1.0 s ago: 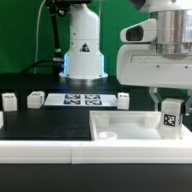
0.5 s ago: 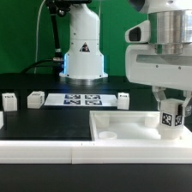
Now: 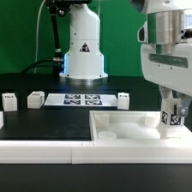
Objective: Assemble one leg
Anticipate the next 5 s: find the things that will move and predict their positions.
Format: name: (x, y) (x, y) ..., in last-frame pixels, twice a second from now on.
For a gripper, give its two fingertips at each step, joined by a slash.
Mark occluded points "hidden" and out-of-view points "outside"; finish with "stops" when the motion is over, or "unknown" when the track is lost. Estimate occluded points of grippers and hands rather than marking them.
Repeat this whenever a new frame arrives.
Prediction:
gripper: (171, 110)/(180, 114) (165, 109)/(186, 117) (157, 111)/(190, 117) (156, 110)/outside (155, 112)/(190, 112) (162, 113)/(183, 111) (164, 112)/(181, 112) (164, 112)/(181, 113) (164, 111)/(178, 114) (168, 110)/(177, 114) (171, 110)/(175, 114)

